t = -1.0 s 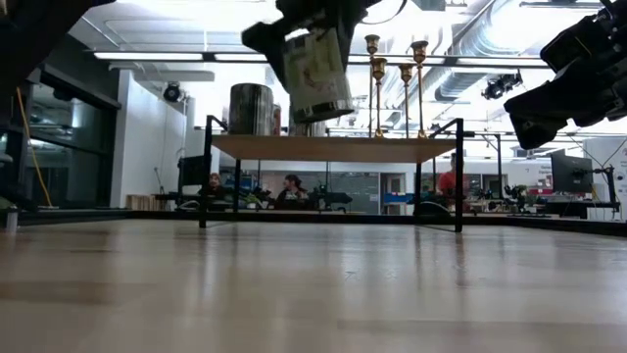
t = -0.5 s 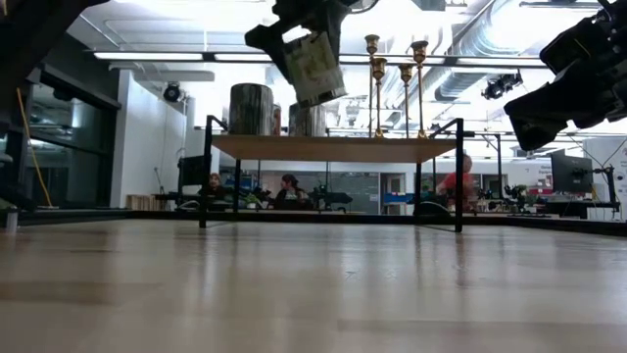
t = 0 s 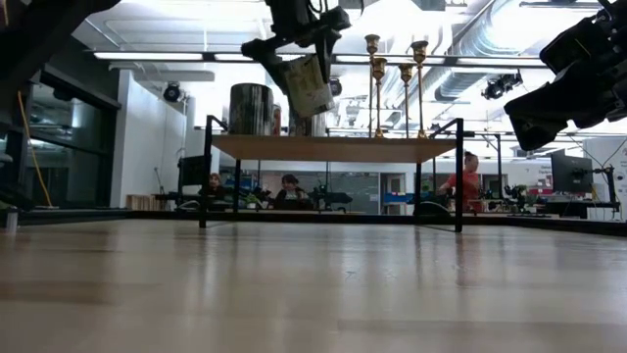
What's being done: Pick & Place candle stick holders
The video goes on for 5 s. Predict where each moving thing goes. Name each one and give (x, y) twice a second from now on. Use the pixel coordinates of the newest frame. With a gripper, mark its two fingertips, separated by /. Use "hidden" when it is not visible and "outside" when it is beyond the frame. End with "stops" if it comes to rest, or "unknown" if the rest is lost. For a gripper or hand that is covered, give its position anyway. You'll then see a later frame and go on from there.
pale candle jar with floral label: (308, 86) (308, 98) (308, 107) (311, 110) (311, 111) (312, 112) (312, 112) (312, 112) (312, 112) (310, 112) (305, 113)
robot's left gripper: (286, 95)/(322, 84) (287, 110)/(324, 102) (285, 113)/(325, 105) (289, 113)/(328, 105) (288, 112)/(328, 105) (292, 104)/(330, 96) (286, 79)/(323, 71) (321, 70)/(349, 58) (354, 102)/(355, 101) (336, 108)/(336, 108) (316, 113)/(316, 113)

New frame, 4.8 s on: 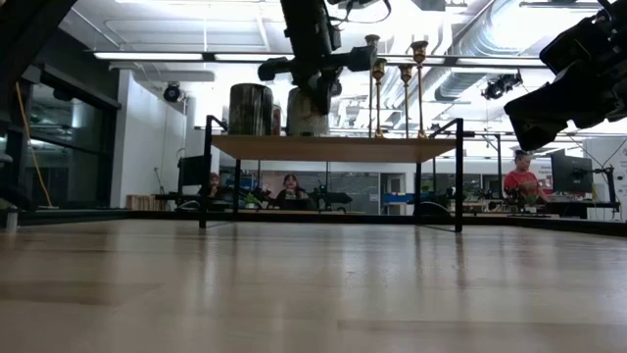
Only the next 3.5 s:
robot's left gripper: (326, 112)/(326, 112) (319, 106)/(319, 106) (334, 39)/(334, 39) (343, 6)/(343, 6) (255, 75)/(255, 75) (205, 85)/(205, 85) (155, 64)/(155, 64) (143, 66)/(143, 66)

